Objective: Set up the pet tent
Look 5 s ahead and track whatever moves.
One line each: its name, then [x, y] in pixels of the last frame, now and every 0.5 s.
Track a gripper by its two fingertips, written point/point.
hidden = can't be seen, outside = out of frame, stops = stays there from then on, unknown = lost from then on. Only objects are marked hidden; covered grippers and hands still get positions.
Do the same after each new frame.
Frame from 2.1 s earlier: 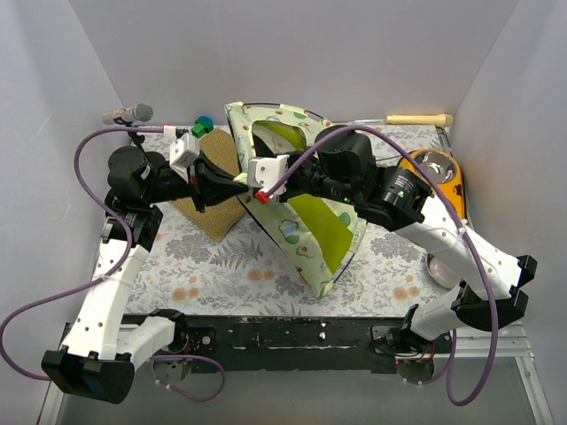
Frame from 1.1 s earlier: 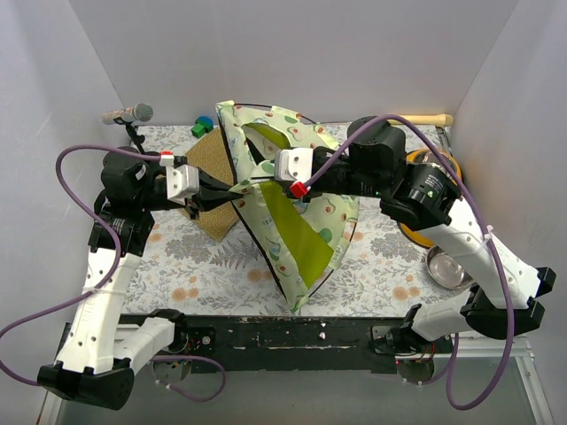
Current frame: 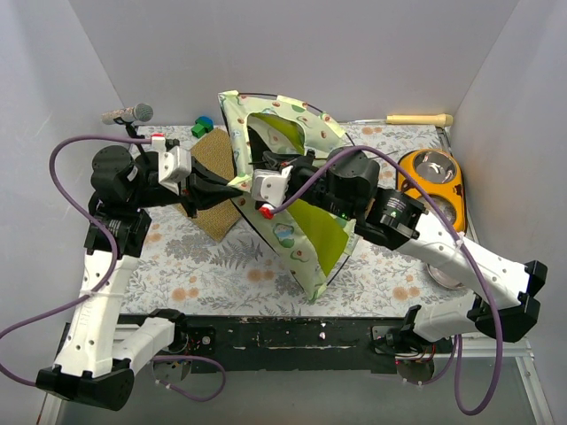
green patterned pet tent: [291, 189] [302, 189] [343, 194] [344, 203] [337, 189] [334, 191] [328, 188] [323, 183] [321, 186] stops
thin black tent pole: [341, 159] [349, 157] [371, 151] [370, 150] [368, 142] [364, 143] [362, 150] [359, 156] [357, 162] stops
robot's left gripper: [242, 188]/[243, 191] [240, 189]/[241, 193] [235, 185]/[243, 209] [241, 182]/[252, 204] [261, 170]/[269, 192] [274, 169]/[278, 181] [272, 167]/[273, 169] [272, 174]/[273, 177] [269, 180]/[270, 183] [265, 184]/[266, 187] [265, 184]/[266, 187]
robot's right gripper: [264, 154]/[264, 154] [270, 156]/[270, 156] [279, 155]/[279, 155] [282, 143]/[282, 143] [280, 135]/[280, 135] [276, 128]/[276, 128] [282, 144]/[282, 144] [284, 157]/[284, 157] stops

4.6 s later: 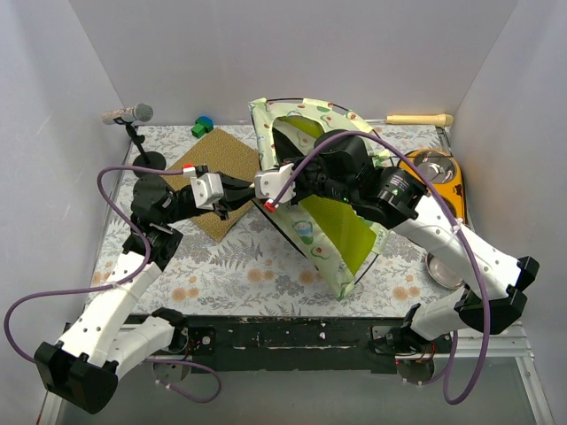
green patterned pet tent: [321, 189] [319, 186] [318, 183] [314, 178] [309, 176] [306, 177] [307, 178] [310, 179] [313, 179] stops
thin black tent pole: [356, 166] [358, 161] [359, 157] [356, 153] [352, 152] [350, 149] [351, 149] [352, 150] stops
robot's right gripper: [285, 162]/[285, 162] [286, 164]/[286, 164] [284, 167]/[284, 167] [283, 173]/[283, 173] [276, 175]/[276, 175] [272, 174]/[272, 174] [279, 168]/[279, 168] [284, 169]/[284, 169] [280, 166]/[280, 166] [281, 163]/[281, 163] [282, 168]/[282, 168]

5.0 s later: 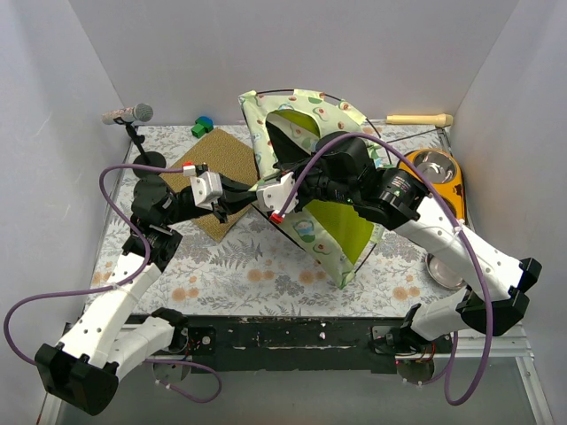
robot's right gripper: [282, 168]/[282, 168] [282, 167]/[282, 167] [284, 169]/[284, 169] [284, 169]/[284, 169] [285, 168]/[285, 168] [285, 169]/[285, 169] [285, 169]/[285, 169] [281, 175]/[281, 175] [277, 175]/[277, 175] [270, 177]/[270, 177] [270, 176]/[270, 176]

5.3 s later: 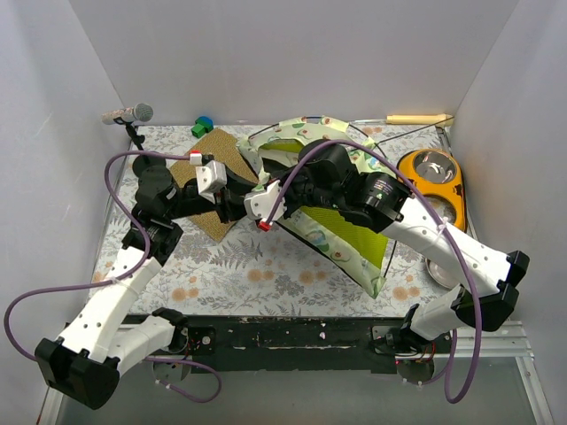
green patterned pet tent: [321, 197] [321, 195] [322, 196] [320, 193] [323, 191] [326, 194] [327, 197] [325, 197] [324, 198] [322, 201] [319, 218]
thin black tent pole: [354, 152] [355, 151] [356, 151] [357, 150] [362, 151] [365, 152] [364, 152] [363, 152] [362, 153] [356, 155] [353, 174]
robot's left gripper: [267, 189]/[270, 201] [266, 193]/[268, 204] [266, 194]/[268, 204] [266, 192]/[268, 201] [263, 181]/[265, 189] [251, 178]/[250, 183] [260, 185]/[259, 189] [267, 187]/[268, 190] [267, 191]/[268, 194] [275, 194]/[276, 195] [276, 197]/[276, 197]
robot's right gripper: [270, 176]/[270, 176] [272, 177]/[272, 177] [274, 178]/[274, 178] [275, 176]/[275, 176] [278, 178]/[278, 178] [280, 181]/[280, 181] [279, 182]/[279, 182] [276, 184]/[276, 184] [276, 185]/[276, 185] [273, 189]/[273, 189] [276, 198]/[275, 196]

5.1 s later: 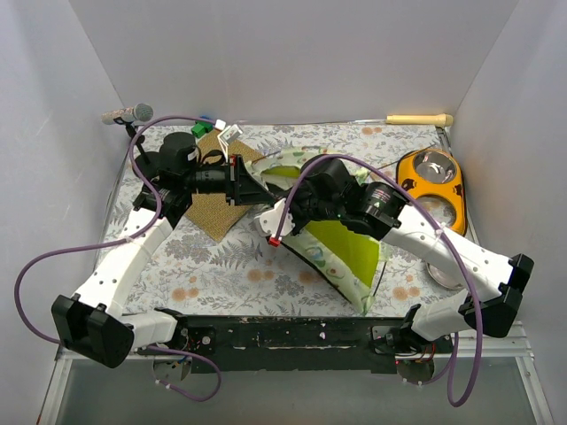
green patterned pet tent: [319, 220] [316, 219] [310, 224] [308, 224] [309, 225] [310, 226] [311, 227] [312, 228] [316, 231] [325, 241] [339, 242]
thin black tent pole: [353, 177] [347, 172] [335, 181] [332, 182] [333, 184] [334, 185] [336, 186] [337, 187] [345, 191] [349, 194] [349, 175]
robot's left gripper: [274, 198]/[274, 198] [268, 203]/[268, 204] [264, 216]/[264, 217] [261, 221]/[262, 222] [262, 223]/[263, 224] [261, 224]/[262, 225] [261, 225]/[262, 226] [261, 225]/[262, 226] [262, 224]/[263, 225] [276, 227]/[277, 228] [270, 202]/[274, 208]
robot's right gripper: [279, 202]/[277, 195] [306, 176]/[306, 164] [374, 147]/[385, 144] [366, 168]/[377, 172] [359, 159]/[371, 165] [359, 153]/[370, 159] [367, 152]/[384, 159] [377, 155]/[395, 164] [378, 170]/[378, 170] [367, 154]/[367, 154] [346, 124]/[346, 124]

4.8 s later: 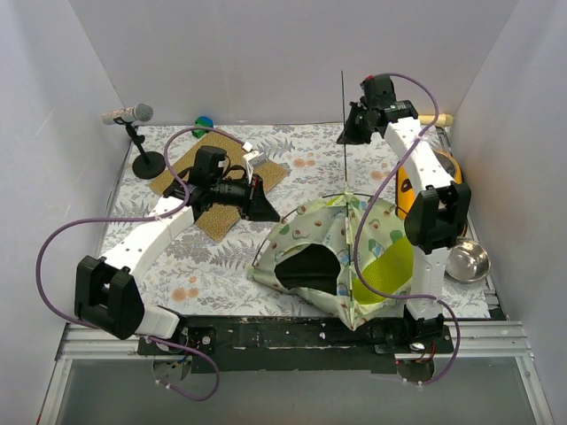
green patterned pet tent: [338, 256] [341, 215] [347, 108] [352, 144] [359, 156] [365, 159] [376, 170] [379, 181] [374, 189] [371, 191] [361, 184]
thin black tent pole: [346, 197] [355, 133] [326, 65] [314, 106] [307, 118] [306, 122] [308, 157] [307, 187] [306, 205] [307, 213] [310, 217]
robot's left gripper: [279, 217]/[280, 218] [248, 156]/[252, 170] [235, 109]/[248, 132] [239, 129]/[245, 164] [272, 51]/[275, 79] [282, 60]/[282, 63] [284, 101]/[283, 104] [282, 137]/[280, 140] [278, 152]/[276, 156] [278, 156]/[277, 160] [294, 154]/[293, 156]
robot's right gripper: [341, 141]/[341, 141] [351, 79]/[351, 79] [325, 61]/[325, 61] [320, 126]/[320, 126] [319, 135]/[319, 135] [317, 138]/[317, 138] [303, 181]/[325, 150] [347, 132]/[371, 112] [325, 149]/[344, 134] [325, 167]/[332, 163] [316, 158]/[316, 158]

